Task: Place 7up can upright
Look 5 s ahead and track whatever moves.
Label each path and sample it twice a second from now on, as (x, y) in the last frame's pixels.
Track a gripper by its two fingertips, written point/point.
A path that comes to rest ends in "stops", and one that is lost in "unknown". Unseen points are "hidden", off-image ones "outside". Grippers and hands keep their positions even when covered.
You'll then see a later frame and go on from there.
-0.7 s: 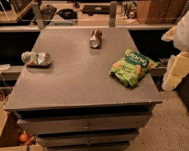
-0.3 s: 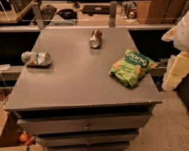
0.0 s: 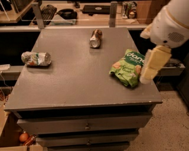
silver and green 7up can: (36, 59) (36, 59) (36, 59) (36, 59) (36, 59) (36, 59) (36, 59) (36, 59) (36, 59) (37, 58) (35, 52)
robot gripper with yellow fingers: (144, 81)/(141, 36) (94, 70)/(99, 31) (75, 66)/(82, 29) (67, 64)/(76, 29) (48, 60)/(57, 28) (34, 60)/(45, 28) (24, 62)/(35, 32) (23, 67)/(34, 38) (26, 69)/(34, 44) (30, 66)/(35, 49) (27, 59)/(33, 45)

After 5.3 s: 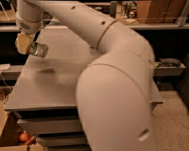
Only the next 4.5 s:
silver and green 7up can: (32, 48) (31, 53) (32, 57) (31, 50) (30, 45) (32, 45) (37, 53) (31, 54) (33, 53) (32, 55)
robot gripper with yellow fingers: (22, 53)/(30, 40) (21, 58)/(28, 43) (21, 62)/(27, 47) (20, 53)/(26, 38) (19, 46)/(25, 32) (20, 45)/(26, 33) (21, 53)/(33, 37) (28, 68)/(46, 43) (41, 69)/(61, 41) (56, 64)/(72, 35)

